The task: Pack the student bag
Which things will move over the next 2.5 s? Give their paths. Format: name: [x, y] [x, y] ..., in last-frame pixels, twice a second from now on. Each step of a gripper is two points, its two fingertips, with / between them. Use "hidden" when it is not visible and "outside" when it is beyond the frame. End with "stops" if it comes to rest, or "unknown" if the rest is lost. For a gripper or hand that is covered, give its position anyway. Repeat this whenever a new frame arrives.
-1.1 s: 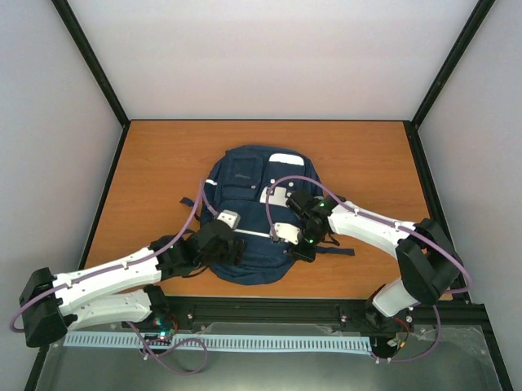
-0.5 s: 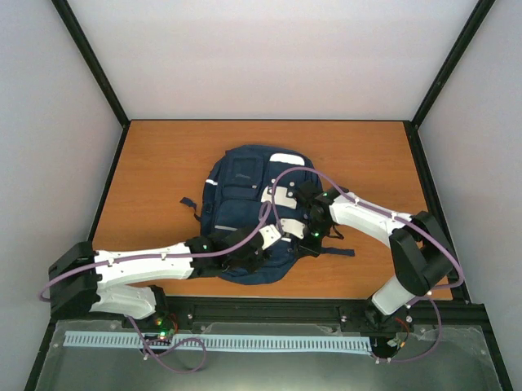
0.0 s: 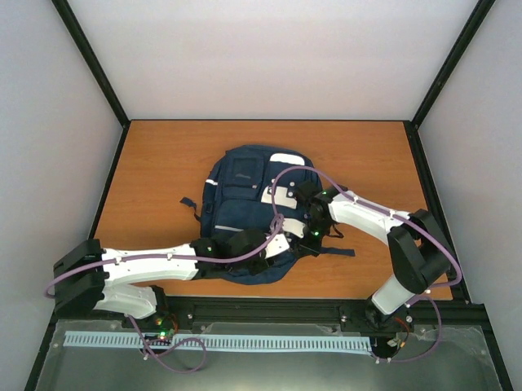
robot's left gripper: [272, 242]/[277, 255] [275, 252]/[275, 253] [273, 248]/[274, 248] [273, 248]/[273, 248] [287, 239]/[288, 240] [281, 203]/[303, 227]
robot's right gripper: [297, 256]/[297, 255] [298, 257]/[299, 256] [301, 241]/[302, 240] [303, 229]/[309, 219] [325, 207]/[347, 187] [338, 190]/[364, 180]

